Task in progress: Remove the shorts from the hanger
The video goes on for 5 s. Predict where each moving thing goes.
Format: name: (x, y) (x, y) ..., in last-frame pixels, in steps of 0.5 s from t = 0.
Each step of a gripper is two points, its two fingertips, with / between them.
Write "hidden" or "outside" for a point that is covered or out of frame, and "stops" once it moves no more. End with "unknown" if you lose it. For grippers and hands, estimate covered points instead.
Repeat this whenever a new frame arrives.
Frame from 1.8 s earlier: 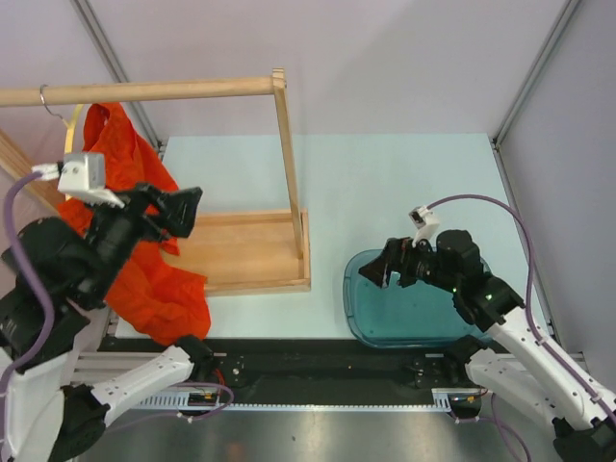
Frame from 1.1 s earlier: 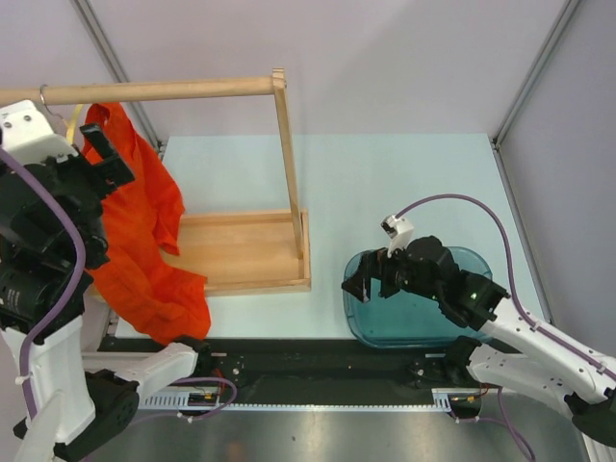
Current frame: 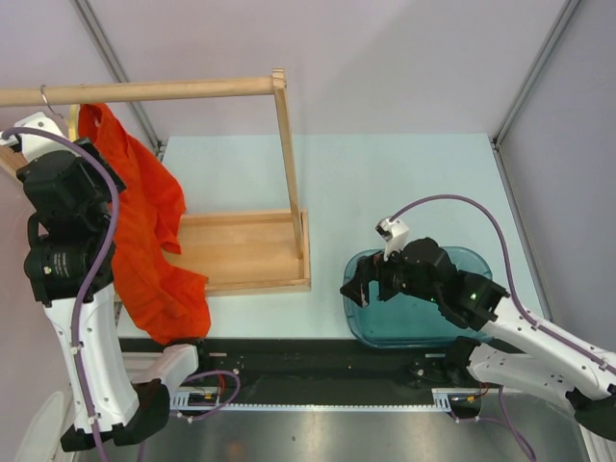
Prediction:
orange shorts: (144, 228) (145, 221) (147, 225) (151, 214) (173, 225) (196, 229) (207, 233) (225, 238) (235, 227) (248, 226) (253, 231)
yellow hanger: (76, 154) (80, 141) (81, 147) (84, 133) (119, 162) (157, 179) (173, 190) (205, 185) (228, 145) (266, 136) (276, 149)
robot's left gripper: (69, 183)/(98, 167) (83, 162)/(99, 154) (90, 158)/(93, 156) (93, 153)/(96, 151) (122, 186)/(126, 185) (161, 209)/(164, 209) (168, 223)/(171, 223) (205, 208)/(207, 207) (221, 147)/(222, 146) (267, 156)/(267, 155) (273, 166)/(274, 166)
robot's right gripper: (342, 289)/(367, 275) (335, 286)/(361, 273) (331, 285)/(357, 272) (330, 285)/(356, 271) (329, 285)/(355, 272) (327, 287)/(353, 274) (326, 285)/(352, 272) (334, 239)/(361, 234) (354, 174)/(376, 180) (341, 135)/(362, 140) (319, 139)/(341, 142)

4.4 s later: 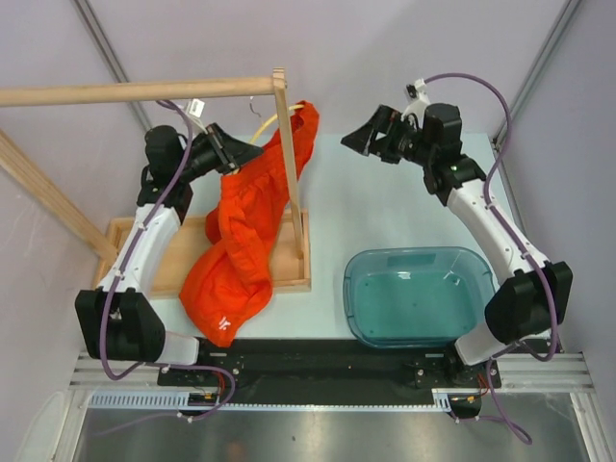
orange shorts: (246, 225) (252, 230) (255, 234) (255, 237) (255, 238) (255, 239) (256, 239) (256, 239) (259, 245) (262, 251) (261, 252)
yellow hanger: (264, 134) (274, 147) (279, 155) (282, 161) (283, 166) (284, 169) (285, 169) (284, 166) (285, 155) (253, 140) (232, 146)
robot's left gripper: (261, 150)/(262, 149) (271, 163)/(271, 163) (275, 174)/(276, 174) (276, 179)/(276, 179) (276, 183)/(276, 183) (276, 187)/(277, 187) (277, 187)/(277, 187) (275, 186)/(276, 186) (275, 184)/(276, 184) (273, 179)/(274, 179) (260, 154)/(260, 154)
robot's right gripper: (344, 140)/(365, 146) (323, 137)/(344, 140) (324, 137)/(345, 139) (328, 136)/(343, 137) (337, 139)/(339, 139) (350, 142)/(350, 142) (361, 143)/(361, 143) (354, 134)/(354, 134) (367, 156)/(367, 156) (368, 170)/(368, 170) (343, 168)/(343, 168)

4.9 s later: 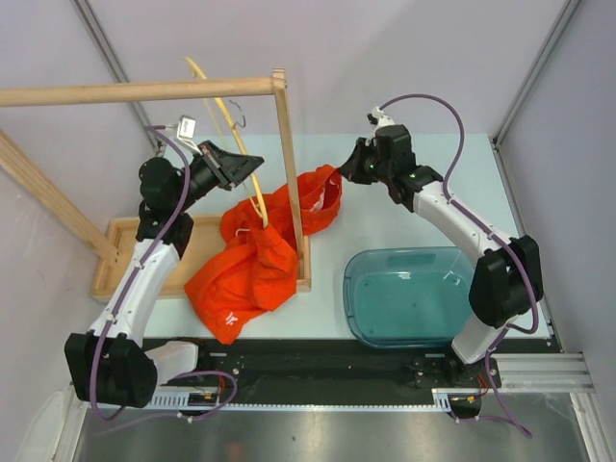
orange shorts: (260, 252) (265, 247) (266, 248) (266, 246) (269, 244) (271, 241) (272, 240) (273, 238) (284, 228) (319, 189) (401, 177)
yellow hanger: (231, 141) (236, 183) (231, 189) (241, 159) (253, 148) (259, 152) (256, 156) (238, 161) (230, 157) stops
robot's left gripper: (261, 158)/(261, 158) (260, 164)/(260, 164) (254, 207)/(254, 207) (263, 168)/(263, 168) (273, 149)/(273, 149) (273, 144)/(273, 143) (264, 131)/(264, 131) (260, 141)/(257, 137) (257, 187)/(256, 177) (185, 235)/(203, 229) (193, 257)/(211, 248)
robot's right gripper: (341, 170)/(341, 170) (357, 155)/(357, 155) (359, 161)/(359, 161) (362, 159)/(362, 159) (363, 159)/(363, 159) (364, 157)/(364, 157) (364, 157)/(364, 157) (365, 156)/(365, 156) (373, 143)/(373, 143) (413, 92)/(413, 92) (491, 51)/(491, 51)

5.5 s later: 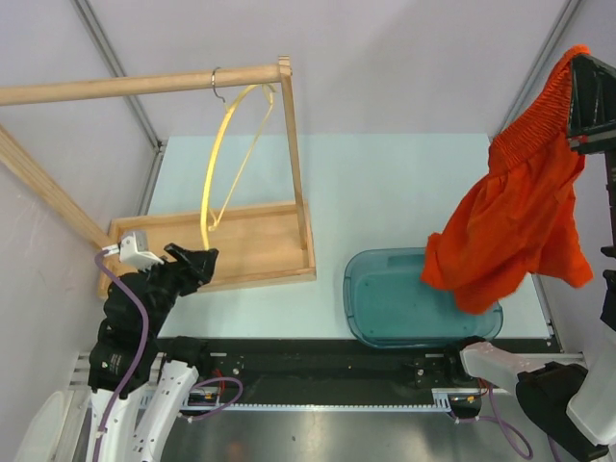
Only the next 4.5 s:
orange shorts: (515, 207) (475, 219) (449, 218) (449, 259) (425, 275) (420, 286) (416, 296) (414, 300) stops
yellow hanger: (232, 159) (229, 159) (245, 154) (245, 156) (236, 162) (227, 161) (225, 155) (222, 151) (222, 153) (223, 157)
robot's left gripper: (196, 258)/(214, 249) (199, 259)/(217, 251) (203, 260)/(221, 252) (212, 260)/(230, 252) (211, 263)/(229, 255) (212, 264)/(230, 257) (224, 268)/(241, 262) (251, 274)/(264, 268) (262, 282)/(270, 275) (266, 282)/(274, 275)
robot's right gripper: (579, 50)/(579, 50) (576, 56)/(576, 56) (525, 107)/(525, 107) (547, 160)/(547, 160) (442, 169)/(442, 169) (456, 226)/(456, 226) (418, 298)/(418, 298) (402, 297)/(402, 297) (390, 280)/(416, 296) (389, 278)/(415, 289)

